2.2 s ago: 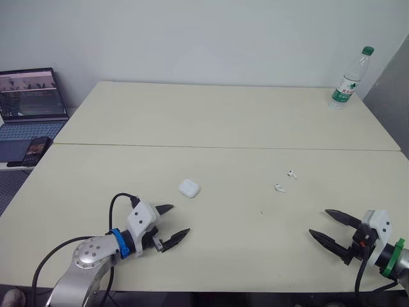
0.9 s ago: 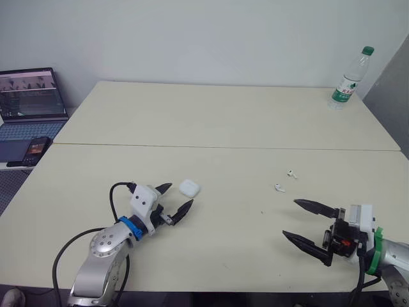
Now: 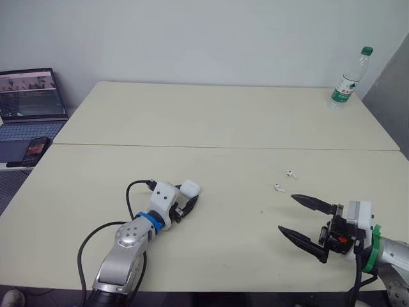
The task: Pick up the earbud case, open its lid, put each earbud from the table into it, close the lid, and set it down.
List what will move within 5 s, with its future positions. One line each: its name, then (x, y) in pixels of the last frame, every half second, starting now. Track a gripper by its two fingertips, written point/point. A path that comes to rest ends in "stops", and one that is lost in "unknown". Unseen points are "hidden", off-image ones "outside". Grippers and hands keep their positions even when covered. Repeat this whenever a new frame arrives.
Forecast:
white earbud case: (190, 189) (227, 165) (236, 170) (243, 177) (246, 185) (245, 184) (258, 192) (259, 201) (247, 207) (245, 207) (243, 204)
left gripper: (183, 185)/(199, 195) (219, 161)/(236, 172) (228, 163)/(246, 178) (237, 169)/(252, 188) (241, 175)/(253, 197) (241, 173)/(254, 200) (230, 177)/(243, 201) (231, 186)/(239, 209) (243, 196)/(244, 224) (238, 200)/(242, 212) (235, 196)/(240, 207)
right gripper: (291, 196)/(278, 226) (268, 177)/(252, 187) (249, 174)/(240, 174) (239, 178)/(233, 173) (243, 187)/(237, 186) (244, 189)/(239, 188) (259, 191)/(252, 199) (261, 195)/(255, 210) (249, 199)/(245, 217) (248, 199)/(244, 217) (248, 186)/(248, 211)

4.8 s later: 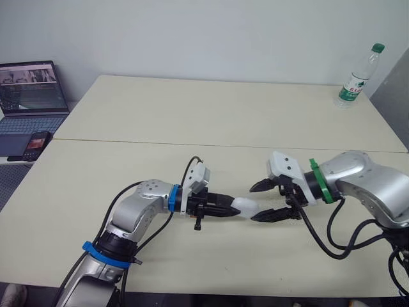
white earbud case: (245, 208) (241, 197) (238, 187) (238, 188) (236, 189) (235, 188) (227, 178) (228, 182) (223, 182) (221, 183) (222, 173)
left gripper: (236, 200)/(241, 212) (233, 191)/(239, 201) (229, 183)/(237, 191) (229, 184)/(236, 192) (228, 186)/(235, 194) (226, 187)/(234, 196) (220, 178)/(226, 186) (220, 181)/(228, 189) (216, 182)/(224, 190) (214, 184)/(222, 191) (215, 174)/(223, 180)
right gripper: (249, 191)/(251, 219) (246, 180)/(245, 200) (243, 169)/(240, 180) (247, 164)/(238, 193) (259, 155)/(247, 181) (285, 139)/(268, 159) (289, 172)/(275, 190) (288, 171)/(273, 194) (283, 171)/(271, 194) (278, 177)/(272, 189) (268, 160)/(266, 164)

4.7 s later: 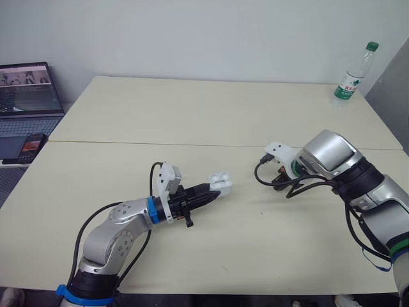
white earbud case: (220, 184) (223, 165) (225, 146) (227, 135) (227, 133) (227, 134) (227, 136) (228, 138) (229, 137) (224, 127) (222, 132)
white earbud: hidden hidden hidden (239, 102) (229, 116) hidden hidden hidden hidden (220, 129) (218, 133)
left gripper: (213, 185)/(221, 192) (216, 167)/(225, 172) (219, 148)/(229, 152) (221, 137)/(231, 140) (222, 135)/(232, 139) (222, 136)/(232, 140) (222, 139)/(232, 143) (222, 141)/(232, 145) (223, 140)/(233, 143) (218, 131)/(228, 135) (215, 134)/(225, 139)
right gripper: (275, 181)/(273, 186) (264, 146)/(261, 149) (253, 112)/(249, 113) (242, 97)/(237, 97) (231, 112)/(224, 114) (227, 121)/(219, 123) (227, 126)/(220, 128) (227, 132)/(220, 132) (234, 132)/(224, 131) (250, 127)/(226, 124) (287, 138)/(265, 145)

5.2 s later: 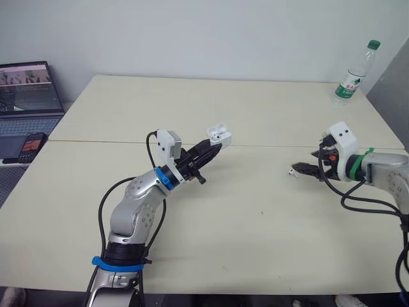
white earbud case: (219, 137) (217, 148) (216, 150) (213, 154) stops
white earbud: (215, 138) (213, 149) (212, 151) (209, 155) stops
white earbud: (291, 174) hidden hidden (295, 175) hidden (328, 214) (319, 212) (312, 211) stops
left gripper: (213, 139)/(222, 144) (211, 150)/(220, 155) (210, 152)/(219, 158) (207, 156)/(216, 161) stops
right gripper: (311, 153)/(291, 166) (301, 164)/(284, 179) (298, 156)/(283, 178) (295, 157)/(282, 177) (293, 166)/(286, 175) (314, 193)/(312, 199) (320, 208)/(319, 215) (313, 207)/(313, 215) stops

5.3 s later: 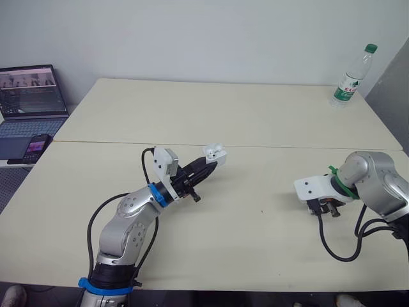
white earbud case: (215, 155) (215, 155) (215, 155) (215, 156) (216, 157) (216, 157) (221, 150) (224, 143) (224, 142) (224, 142) (226, 146)
white earbud: (212, 156) (212, 156) (211, 156) (211, 157) (212, 157) (213, 158) (217, 150) (220, 143) (220, 143) (220, 143) hidden
white earbud: (311, 211) (311, 212) (311, 213) (310, 212) hidden hidden hidden (236, 117) (230, 132) (229, 136) hidden
left gripper: (208, 157)/(218, 162) (208, 157)/(217, 162) (208, 157)/(217, 162) (208, 158)/(217, 163) (209, 159)/(218, 164) (209, 159)/(218, 165) (214, 151)/(223, 157) (217, 144)/(227, 150) (217, 143)/(227, 149) (217, 144)/(227, 149) (218, 147)/(228, 153)
right gripper: (311, 208)/(312, 214) (311, 209)/(312, 215) (311, 210)/(313, 217) (311, 209)/(312, 216) (304, 202)/(305, 208) (298, 195)/(298, 201) (265, 142)/(261, 148) (238, 112)/(231, 117) (232, 126)/(225, 132) (232, 127)/(222, 135) (236, 124)/(218, 134)

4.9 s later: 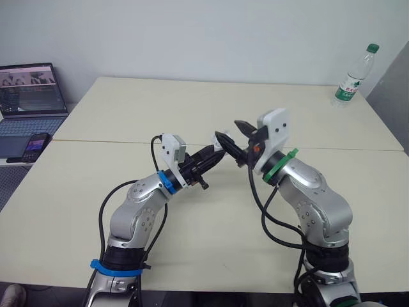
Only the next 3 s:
white earbud case: (224, 143) (235, 157) (246, 171) (245, 173) (247, 180) (245, 190) (242, 189)
left gripper: (216, 145)/(226, 150) (225, 156)/(235, 165) (235, 168)/(243, 179) (235, 168)/(243, 178) (238, 176)/(246, 184) (237, 187)/(246, 195) (209, 186)/(222, 204)
right gripper: (234, 121)/(215, 132) (245, 138)/(233, 144) (256, 154)/(252, 157) (262, 162)/(258, 165) (276, 161)/(273, 163) (286, 167)/(283, 169) (292, 185)/(289, 190)

